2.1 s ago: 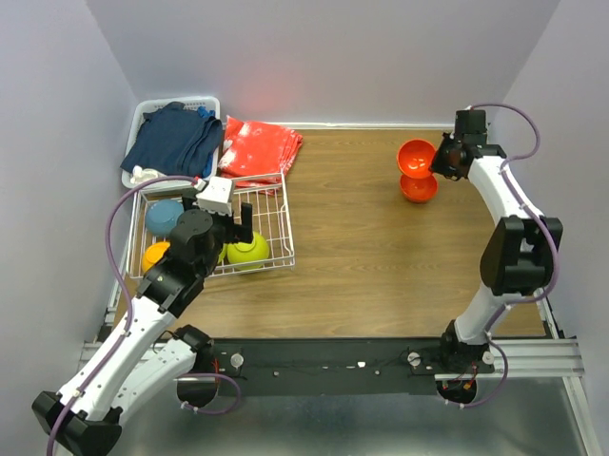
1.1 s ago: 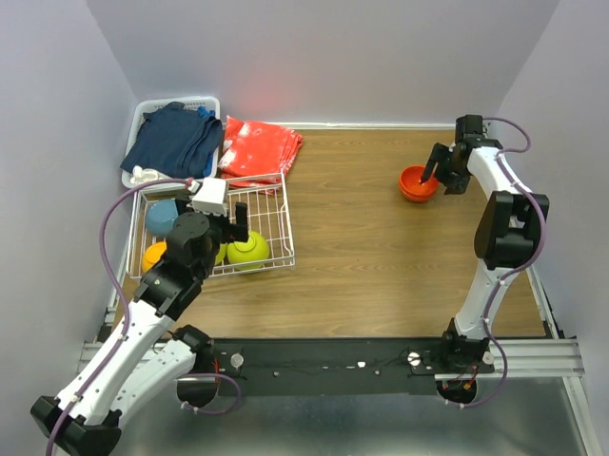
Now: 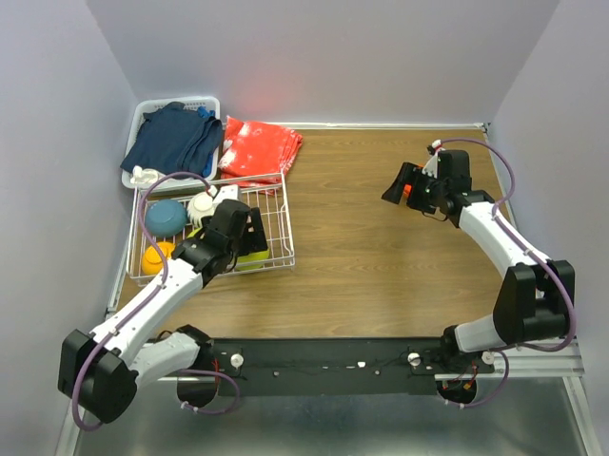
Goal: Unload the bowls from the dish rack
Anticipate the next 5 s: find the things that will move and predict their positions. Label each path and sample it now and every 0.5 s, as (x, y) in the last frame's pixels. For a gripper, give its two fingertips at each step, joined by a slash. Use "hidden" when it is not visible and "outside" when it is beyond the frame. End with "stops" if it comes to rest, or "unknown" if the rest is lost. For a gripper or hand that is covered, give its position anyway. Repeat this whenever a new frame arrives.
lime green bowl: (248, 250) (254, 245) (258, 232) (259, 227) (262, 225) (266, 223) stops
robot's left gripper: (231, 242)/(262, 237) (240, 241)/(262, 236) (243, 212)/(263, 206) (222, 223)/(249, 209) (238, 227)/(260, 213) (247, 222)/(269, 207) (247, 224)/(269, 209) (248, 220)/(270, 205) (246, 223)/(267, 208) (242, 224)/(263, 209) (251, 224)/(268, 209)

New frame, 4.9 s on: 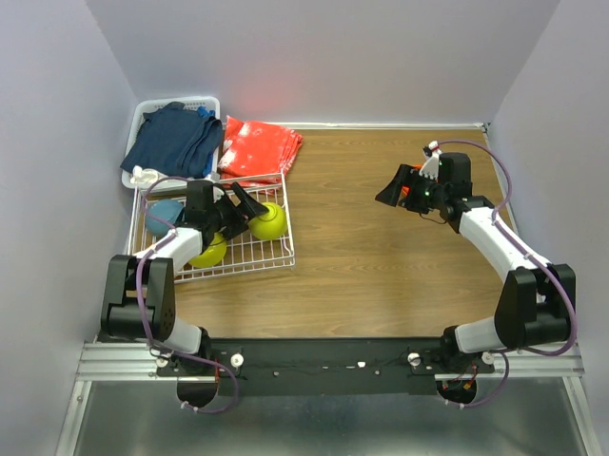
lime green bowl: (267, 221) (267, 220) (265, 220) (257, 211) (293, 188) (324, 204) (338, 222) (344, 225) (346, 228) stops
robot's left gripper: (249, 225)/(267, 209) (251, 224)/(266, 209) (249, 220)/(261, 211) (239, 211)/(256, 202) (268, 184)/(292, 190) (305, 202)/(323, 221) (338, 221)/(345, 238) (350, 228)/(348, 239) (352, 234)/(346, 244) (352, 237)/(345, 247) (356, 239)/(346, 251)
robot's right gripper: (377, 197)/(398, 202) (377, 197)/(398, 203) (377, 197)/(398, 202) (377, 197)/(397, 202) (378, 193)/(399, 198) (381, 195)/(402, 200) (381, 201)/(402, 206) (368, 201)/(390, 205) (355, 211)/(376, 213) (355, 235)/(370, 234) (360, 235)/(360, 235)

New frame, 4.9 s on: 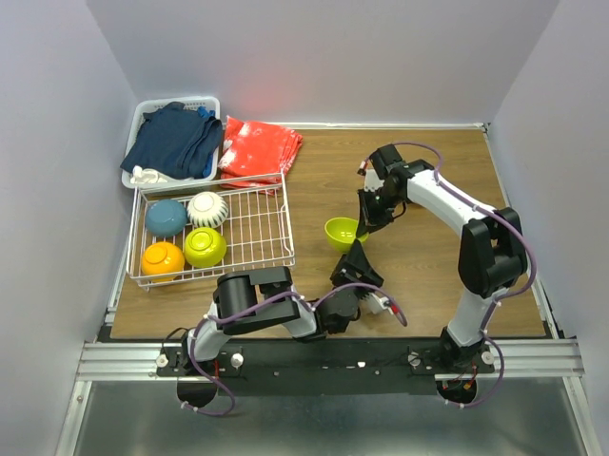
lime green bowl: (345, 235) (352, 207) (362, 190) (365, 183) stops
robot's left gripper: (357, 240)/(347, 251) (346, 233)/(343, 249) (343, 223)/(361, 247) (286, 194)/(319, 209) (219, 211)/(254, 214) (205, 228)/(239, 228) (202, 238)/(234, 237) (199, 232)/(232, 233) (201, 235)/(231, 243) (201, 237)/(229, 248) (197, 241)/(222, 254)
robot's right gripper: (359, 236)/(359, 236) (370, 201)/(370, 201) (385, 180)/(385, 180) (379, 189)/(380, 189) (372, 184)/(388, 187) (366, 179)/(390, 185) (362, 186)/(384, 191) stops

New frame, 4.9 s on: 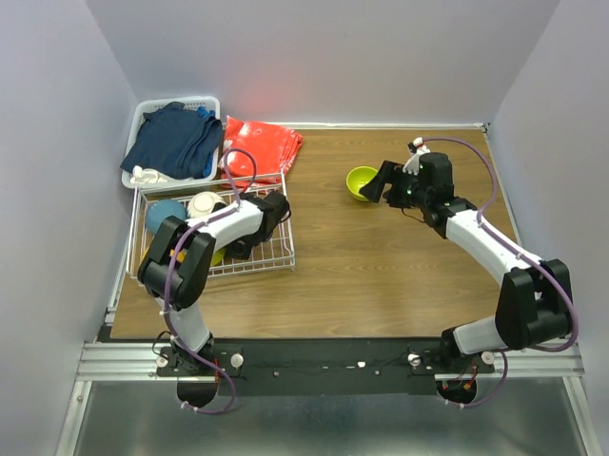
lime green bowl: (207, 247) (213, 244) (217, 241) (223, 231) (238, 208) (267, 193) (289, 190) (297, 191) (322, 182) (364, 170) (366, 180)
robot's left gripper: (198, 241)/(223, 254) (208, 239)/(226, 250) (217, 234)/(235, 244) (219, 223)/(239, 230) (226, 198)/(251, 200) (259, 191)/(282, 190) (281, 193)/(300, 190) (282, 194)/(303, 192) (212, 189)/(248, 187) (190, 207)/(227, 206) (185, 209)/(223, 207)
robot's right gripper: (361, 190)/(383, 194) (361, 190)/(382, 194) (361, 190)/(382, 194) (357, 193)/(378, 196) (346, 192)/(361, 193) (318, 196)/(326, 199) (303, 195)/(307, 198) (302, 198)/(302, 198) (330, 190)/(330, 190) (383, 172)/(383, 172) (382, 186)/(386, 187)

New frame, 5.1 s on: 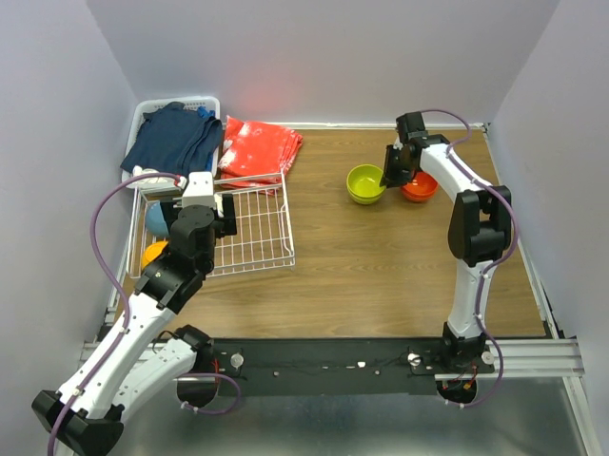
robot's left gripper: (185, 209)/(223, 207) (185, 209)/(223, 207) (196, 210)/(232, 212) (209, 202)/(241, 212) (203, 201)/(229, 212) (205, 208)/(226, 223) (205, 206)/(224, 222) (207, 207)/(223, 221) (219, 212)/(232, 227) (218, 214)/(232, 228) (208, 206)/(229, 214)
robot's right gripper: (381, 185)/(387, 186) (379, 182)/(389, 184) (386, 171)/(413, 176) (389, 191)/(416, 197) (387, 187)/(413, 192) (385, 189)/(411, 194) (383, 190)/(409, 194) (382, 191)/(409, 194) (381, 191)/(408, 195) (377, 196)/(402, 198) (361, 206)/(382, 204)

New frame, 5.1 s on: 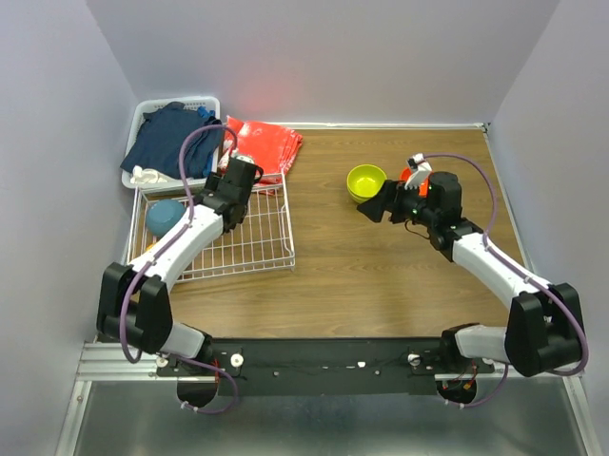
white striped bowl: hidden hidden (223, 188) (240, 184) (270, 184) (294, 192) (328, 200) (414, 205) (429, 219) stops
robot's left gripper: (205, 205)/(227, 211) (198, 196)/(222, 197) (203, 186)/(227, 183) (229, 175)/(250, 170) (255, 182)/(270, 175) (260, 191)/(275, 186) (195, 192)/(230, 189) (173, 205)/(212, 200) (172, 206)/(211, 202) (173, 206)/(212, 202) (187, 207)/(223, 205)
robot's right gripper: (358, 207)/(379, 204) (350, 207)/(367, 204) (325, 207)/(338, 204) (301, 192)/(310, 192) (282, 190)/(287, 191) (285, 195)/(285, 195) (343, 202)/(343, 202) (438, 212)/(438, 212) (441, 236)/(442, 236) (434, 221)/(455, 237) (433, 190)/(456, 207)

